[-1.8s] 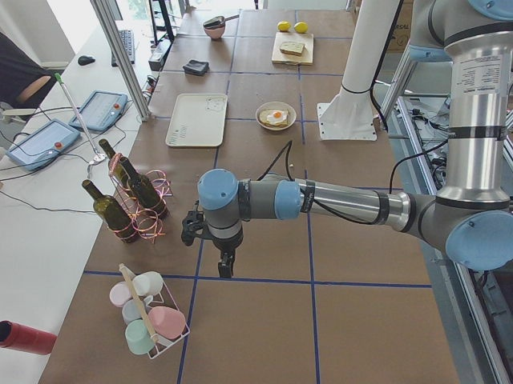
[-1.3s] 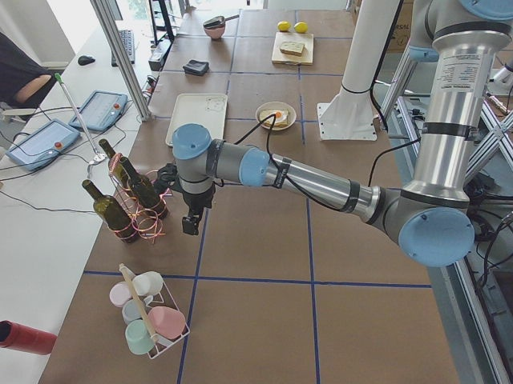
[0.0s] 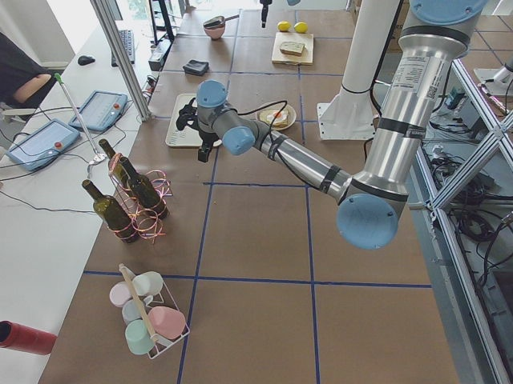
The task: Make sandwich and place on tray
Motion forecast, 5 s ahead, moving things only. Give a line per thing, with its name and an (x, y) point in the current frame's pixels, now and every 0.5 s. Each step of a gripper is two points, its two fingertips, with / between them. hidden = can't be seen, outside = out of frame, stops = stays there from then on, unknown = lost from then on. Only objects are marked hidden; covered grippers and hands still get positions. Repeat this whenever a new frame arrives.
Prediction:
plain bread slice: (292, 48) (292, 48) (292, 48) (292, 48) (292, 48) (292, 47) (292, 48) (289, 52) (279, 55) (267, 61) (255, 68)
robot's left gripper: (205, 161)/(215, 141) (220, 148)/(226, 129) (224, 142)/(229, 123) (224, 141)/(229, 122) (224, 141)/(229, 122) (224, 141)/(229, 122) (224, 141)/(229, 122) (224, 142)/(229, 123) (223, 143)/(228, 124) stops
robot's right gripper: (264, 31)/(265, 26) (276, 36)/(277, 31) (286, 43)/(288, 38) (291, 47)/(292, 42) (294, 49)/(294, 44) (294, 50)/(294, 47) (294, 49)/(294, 48) (291, 49)/(291, 48) (281, 50)/(281, 50) (267, 50)/(267, 50) (257, 59)/(257, 60)

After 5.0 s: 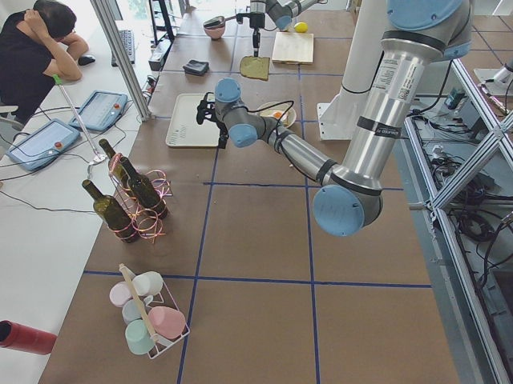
plain bread slice: (255, 68) (266, 93) (270, 104) (274, 112) hidden hidden hidden (274, 114) stops
robot's left gripper: (223, 146)/(228, 127) (223, 147)/(228, 128) (224, 147)/(228, 128) (224, 148)/(228, 129) (228, 146)/(232, 127) (244, 139)/(246, 121) (264, 134)/(264, 120) (275, 134)/(275, 126) (277, 135)/(277, 127) stops
robot's right gripper: (257, 59)/(257, 60) (267, 85)/(267, 85) (276, 103)/(276, 103) (274, 105)/(274, 105) (270, 103)/(270, 101) (256, 88)/(259, 83) (251, 72)/(253, 64) (249, 64)/(251, 56) (249, 61)/(250, 53) stops

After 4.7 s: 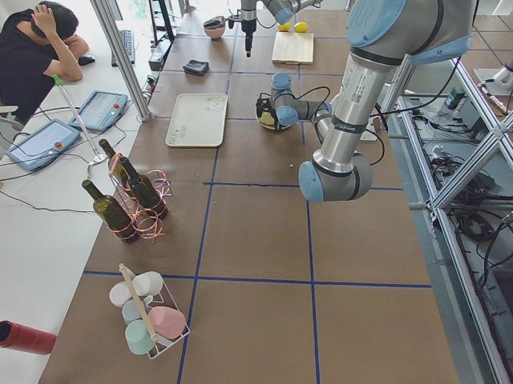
plain bread slice: (274, 114) (272, 112) (265, 108) (256, 103) (233, 105) (210, 106) (196, 109) (196, 112) stops
round plate with egg toast: (276, 116) (273, 114) (267, 110) (258, 105) (235, 106) (211, 108) (198, 110) (198, 114) stops
robot's left gripper: (277, 132)/(278, 130) (277, 130)/(277, 129) (270, 126)/(270, 125) (262, 121)/(262, 120) (241, 116)/(241, 115) (220, 117)/(220, 116) (210, 121)/(210, 120) (213, 124)/(211, 122) (221, 134)/(214, 121) (214, 145)/(213, 127) (191, 177)/(200, 161)
robot's right gripper: (249, 60)/(251, 52) (250, 60)/(251, 52) (249, 59)/(251, 51) (249, 55)/(250, 47) (248, 44)/(247, 36) (246, 37)/(246, 30) (247, 31)/(246, 24) (246, 28)/(246, 21) (246, 27)/(246, 20) (247, 26)/(248, 18) (247, 19)/(247, 12)

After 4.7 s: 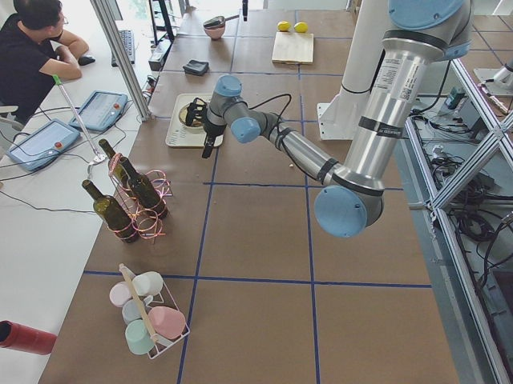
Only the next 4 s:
robot's left gripper: (204, 157)/(209, 140) (185, 192)/(198, 176) (185, 239)/(203, 221) (200, 262)/(214, 238) (216, 277)/(227, 250) (222, 281)/(231, 253) stops
robot's right gripper: (247, 24)/(247, 16) (248, 16)/(247, 9) (251, 15)/(250, 8) (254, 15)/(254, 9) (254, 14)/(254, 8) (258, 12)/(259, 7) stops

